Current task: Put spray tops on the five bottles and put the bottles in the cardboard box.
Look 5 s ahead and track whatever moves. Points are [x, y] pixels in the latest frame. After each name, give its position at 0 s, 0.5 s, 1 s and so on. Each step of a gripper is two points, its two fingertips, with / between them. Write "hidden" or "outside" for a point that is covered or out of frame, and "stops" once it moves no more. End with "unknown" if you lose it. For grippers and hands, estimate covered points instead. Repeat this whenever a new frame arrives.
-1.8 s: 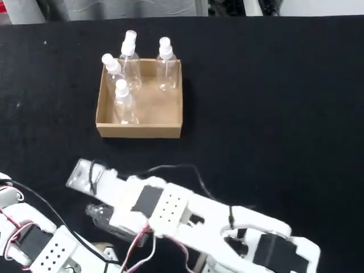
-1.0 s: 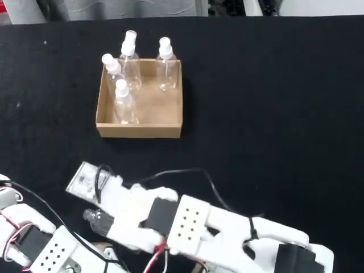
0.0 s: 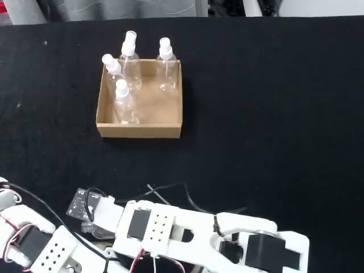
clear plastic bottle: [111, 233] [114, 222] [116, 211] [125, 185] [160, 170] [203, 165] [228, 166] [245, 169] [245, 169] [246, 172] [246, 172]
right gripper: [110, 242]/[115, 224] [111, 230]/[117, 212] [111, 219]/[119, 201] [119, 193]/[128, 175] [155, 178]/[164, 161] [199, 173]/[208, 157] [223, 173]/[235, 159] [237, 176]/[252, 163] [237, 175]/[253, 162] [237, 179]/[254, 165] [237, 180]/[255, 166]

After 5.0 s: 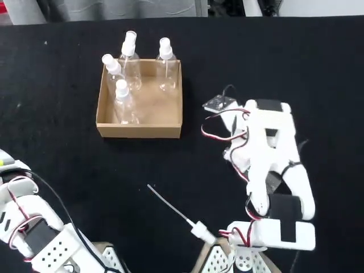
clear plastic bottle: [246, 172] [246, 172] [246, 172] [245, 167] [243, 163] [243, 153] [248, 136] [263, 135] [270, 135] [276, 135] [280, 136]
left gripper: outside outside outside outside outside outside [0, 142]/[0, 156] [33, 136]/[21, 148] [76, 145]/[61, 152] [119, 158]/[106, 159] [150, 174]/[138, 171]
right gripper: [237, 180]/[255, 166] [237, 180]/[255, 167] [238, 180]/[254, 167] [236, 174]/[252, 162] [235, 169]/[251, 157] [235, 158]/[252, 148] [238, 139]/[257, 133] [252, 134]/[273, 132] [260, 133]/[281, 133] [266, 131]/[286, 134] [270, 131]/[291, 135]

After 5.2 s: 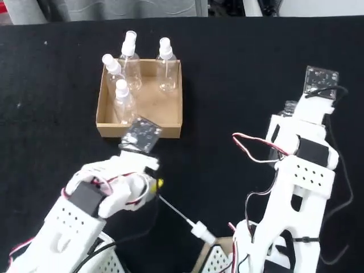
clear plastic bottle: [283, 136] [287, 135] [294, 138] [302, 140] [306, 141] stops
white spray top with tube: [187, 219] [187, 219] [187, 219] [187, 219] [187, 219] [187, 219] [188, 219] hidden hidden hidden [156, 192]
left gripper: [161, 181]/[150, 176] [174, 206]/[172, 195] [182, 216]/[183, 204] [189, 225]/[194, 213] [195, 234]/[203, 222] [197, 232]/[204, 224] [199, 232]/[205, 225] [196, 222]/[200, 216] [186, 213]/[189, 207] [173, 208]/[174, 201] [162, 209]/[162, 196]
right gripper: [273, 131]/[293, 136] [278, 130]/[297, 136] [285, 132]/[305, 139] [293, 134]/[312, 142] [297, 135]/[316, 143] stops

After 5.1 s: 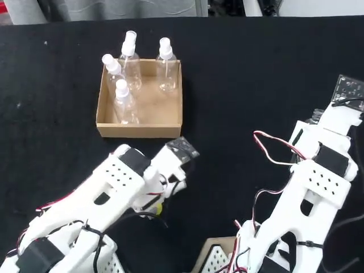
clear plastic bottle: [306, 141] [306, 141] [306, 141] [306, 141] [306, 141] [306, 141] [306, 141] [304, 142] [292, 139] [267, 129] [246, 131]
white spray top with tube: [156, 192] [156, 192] [155, 193] [152, 194] [154, 192] [153, 192] [151, 192] hidden hidden [134, 169] [126, 152]
left gripper: [160, 209]/[160, 195] [169, 198]/[170, 187] [179, 187]/[176, 180] [183, 195]/[180, 185] [186, 193]/[182, 184] [184, 190]/[181, 182] [183, 187]/[180, 180] [178, 179]/[173, 172] [168, 164]/[161, 159] [154, 144]/[145, 142] [140, 131]/[128, 131]
right gripper: [297, 135]/[316, 143] [297, 135]/[316, 143] [297, 135]/[316, 143] [297, 135]/[316, 143] [297, 135]/[316, 143] [297, 135]/[316, 143] [297, 135]/[316, 143] [295, 136]/[314, 144] [281, 132]/[302, 138] [254, 122]/[279, 123] [233, 126]/[258, 123]

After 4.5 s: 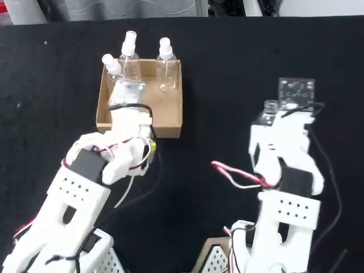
clear plastic bottle: [267, 129] [246, 131] [225, 133] [206, 135] [196, 139] [184, 147] [180, 147] stops
white spray top with tube: [134, 169] [126, 152] [117, 135] [110, 120] [104, 114] [106, 113] [106, 108] [112, 110] [118, 112] [128, 118] [145, 127]
left gripper: [154, 144]/[145, 142] [140, 131]/[128, 131] [126, 117]/[112, 120] [113, 105]/[96, 111] [96, 97]/[84, 107] [93, 97]/[85, 107] [90, 92]/[83, 105] [98, 93]/[90, 105] [104, 95]/[96, 107] [117, 101]/[107, 112] [137, 109]/[124, 118]
right gripper: [254, 122]/[279, 123] [233, 126]/[258, 123] [212, 130]/[236, 124] [193, 134]/[217, 124] [182, 141]/[205, 128] [169, 151]/[191, 135] [166, 150]/[187, 134] stops

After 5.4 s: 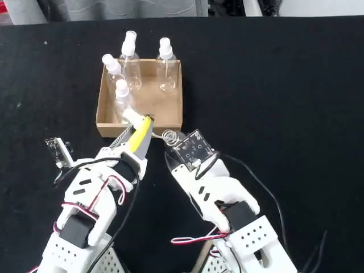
white spray top with tube: [156, 134] [166, 138] [171, 140] [171, 140] [171, 139] [173, 138] [170, 145] [170, 144] [172, 139] [176, 137] [177, 140]
left gripper: [150, 116]/[135, 124] [158, 118]/[141, 123] [159, 118]/[142, 121] [151, 114]/[136, 119] [149, 113]/[135, 118] [152, 114]/[137, 119] [154, 115]/[138, 120] [148, 114]/[133, 119] [152, 118]/[137, 122] [165, 130]/[149, 131] [167, 137]/[152, 134]

